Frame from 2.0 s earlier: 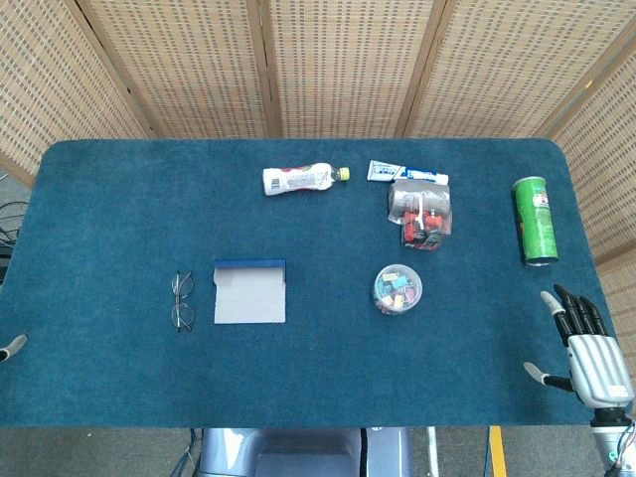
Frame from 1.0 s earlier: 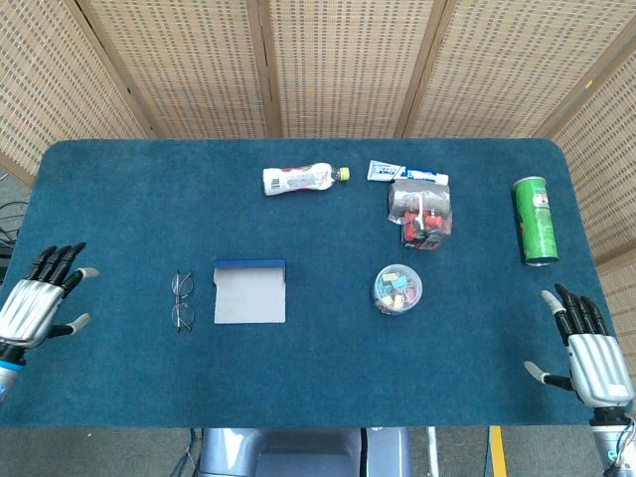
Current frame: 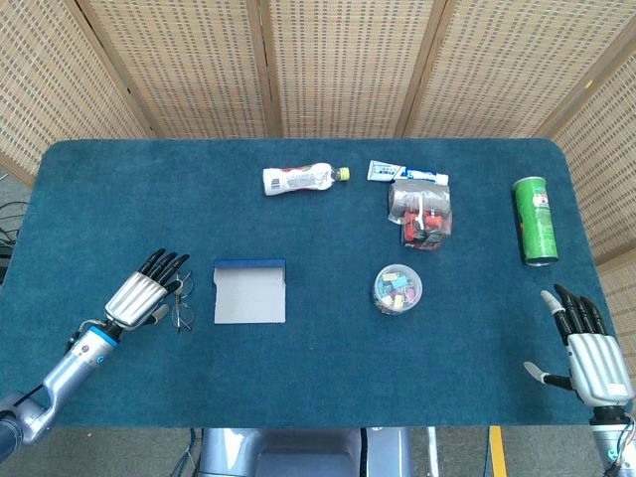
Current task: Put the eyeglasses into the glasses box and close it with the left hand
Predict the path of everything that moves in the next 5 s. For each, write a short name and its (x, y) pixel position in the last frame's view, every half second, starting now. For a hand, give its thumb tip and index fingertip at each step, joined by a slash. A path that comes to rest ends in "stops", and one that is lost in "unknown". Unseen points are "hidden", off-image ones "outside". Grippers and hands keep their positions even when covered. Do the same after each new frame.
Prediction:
thin-framed eyeglasses: (183, 301) (184, 301) (183, 302) (180, 303) (197, 306) (232, 300) (251, 301) (252, 295) (248, 285) stops
left robot hand: (167, 307)/(182, 292) (173, 306)/(185, 294) (176, 304)/(185, 295) (176, 303)/(183, 296) (192, 306)/(198, 299) (227, 301)/(231, 293) (245, 302)/(249, 291) (247, 297)/(250, 285) (244, 289)/(247, 277) (244, 289)/(247, 277) (244, 288)/(253, 250)

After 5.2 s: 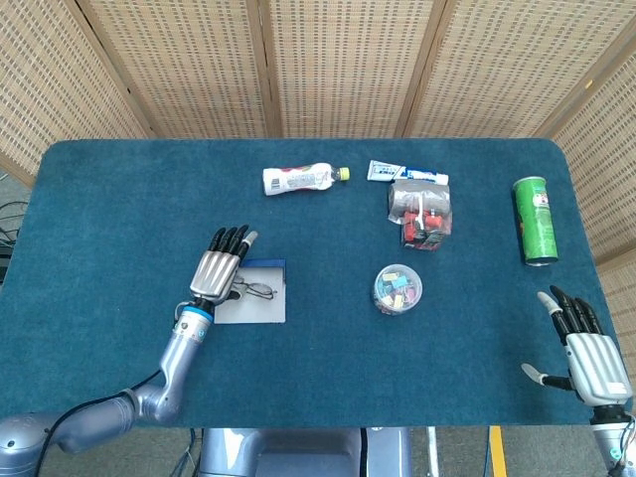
thin-framed eyeglasses: (246, 287) (247, 285) (247, 285) (248, 285) (251, 277) (250, 273) stops
left robot hand: (243, 287)/(256, 233) (240, 284)/(248, 227) (242, 297)/(258, 241) (255, 297)/(276, 244) (264, 284)/(281, 230) (256, 282)/(272, 228) (237, 305)/(253, 257) (228, 328)/(241, 298) (236, 329)/(249, 301) (239, 324)/(251, 297) (240, 321)/(251, 297)

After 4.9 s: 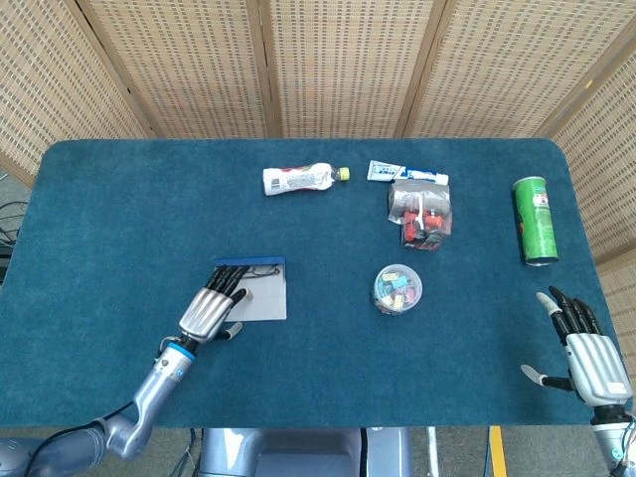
thin-framed eyeglasses: (250, 271) (252, 263) (255, 258) (255, 259) (255, 269) (227, 287) (192, 305) (176, 321) hidden hidden hidden
blue glasses box with grey lining: (250, 288) (251, 279) (252, 269) (254, 263) (253, 270) (228, 288) (192, 305) (177, 320) stops
left robot hand: (240, 323)/(251, 297) (237, 310)/(249, 293) (235, 294)/(245, 279) (237, 279)/(245, 265) (237, 284)/(241, 275) (204, 294)/(210, 285) (165, 310)/(171, 301) (152, 324)/(159, 315) (163, 314)/(172, 303) (166, 312)/(183, 275) (162, 320)/(182, 272)

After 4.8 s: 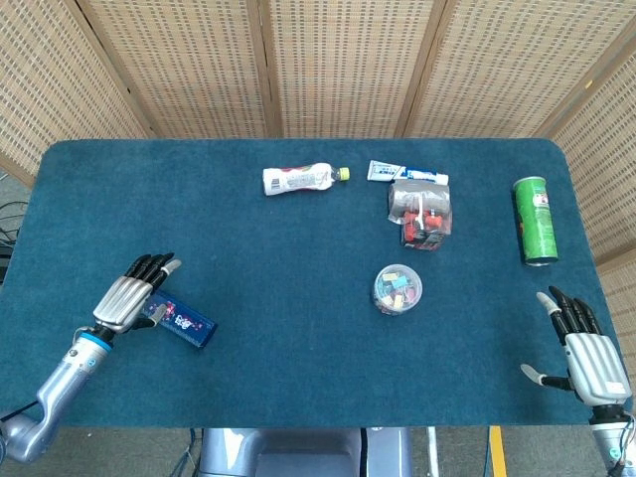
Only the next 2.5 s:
left robot hand: (165, 306)/(180, 261) (158, 341)/(186, 287) (167, 341)/(196, 287) (175, 335)/(202, 287) (178, 331)/(200, 289) (180, 329)/(199, 291)

